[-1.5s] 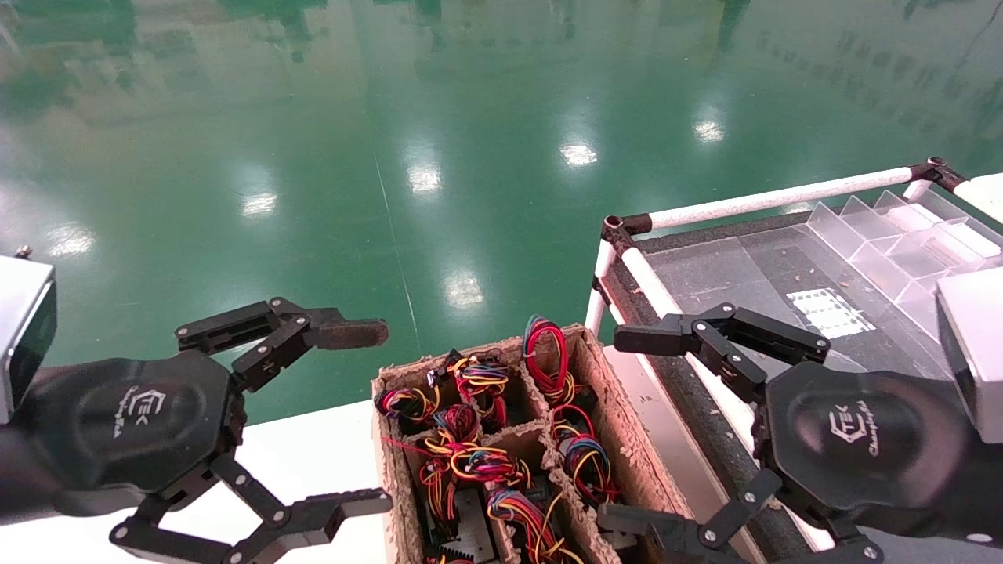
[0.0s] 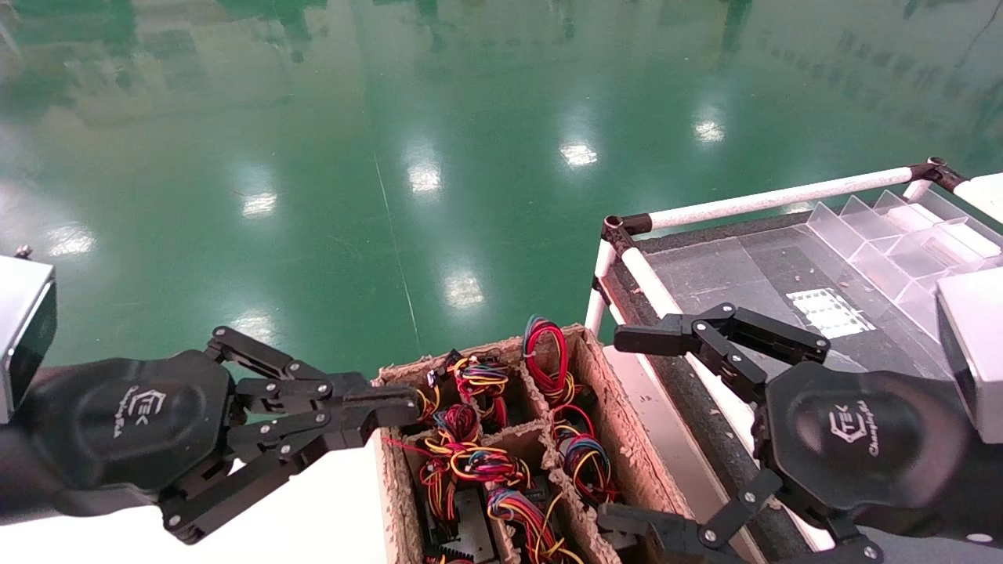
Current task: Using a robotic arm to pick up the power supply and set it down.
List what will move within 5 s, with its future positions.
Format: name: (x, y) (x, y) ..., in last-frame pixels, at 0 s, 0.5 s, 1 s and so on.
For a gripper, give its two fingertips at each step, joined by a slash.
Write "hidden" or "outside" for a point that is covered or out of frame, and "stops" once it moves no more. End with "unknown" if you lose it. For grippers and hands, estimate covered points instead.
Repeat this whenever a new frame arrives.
grey power supply with coloured cables: (597, 498) (597, 498) (597, 498) (597, 498) (597, 498) (597, 498) (598, 499) (601, 484) (604, 399) (608, 313) (667, 266)
robot's left gripper: (419, 418)/(417, 395) (419, 416)/(418, 397) (415, 443)/(412, 373) (401, 484)/(396, 344) (390, 505)/(385, 332) stops
robot's right gripper: (635, 519)/(638, 380) (636, 510)/(641, 377) (641, 494)/(650, 394) (645, 498)/(634, 409) (612, 495)/(593, 415) (598, 482)/(580, 417) (594, 477)/(582, 436) (590, 453)/(587, 440) (593, 374)/(592, 366) (640, 216)/(641, 208) (716, 119)/(718, 111)

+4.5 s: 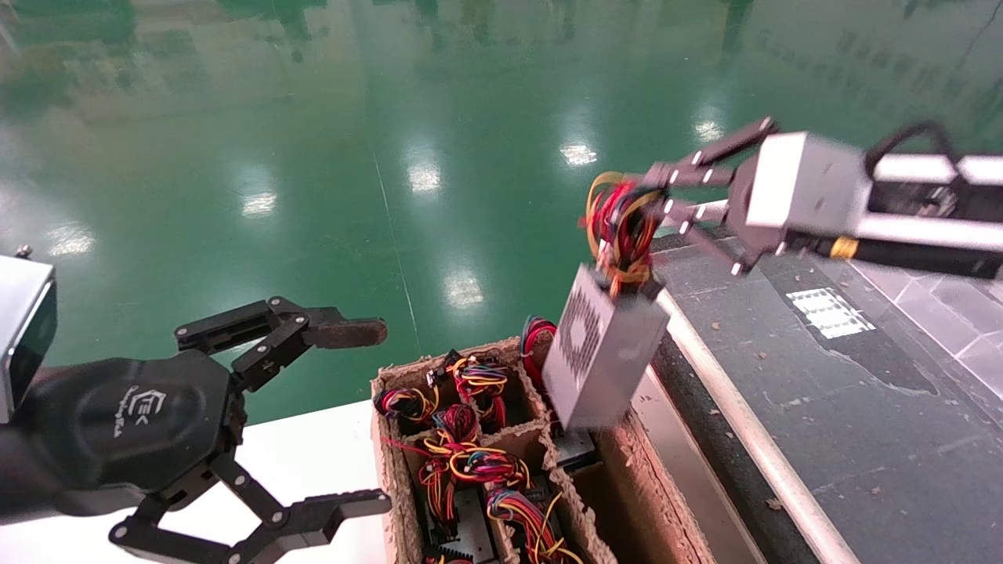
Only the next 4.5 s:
grey power supply with coloured cables: (608, 313) (667, 266) (726, 218) (690, 218) (677, 224) stops
robot's right gripper: (640, 216)/(641, 208) (716, 119)/(718, 111) (737, 132)/(739, 125) (699, 144)/(700, 138) (682, 158)/(684, 151) (694, 177)/(697, 158) (710, 192)/(717, 145) (714, 133)/(751, 64) (710, 138)/(757, 68) (690, 188)/(734, 115)

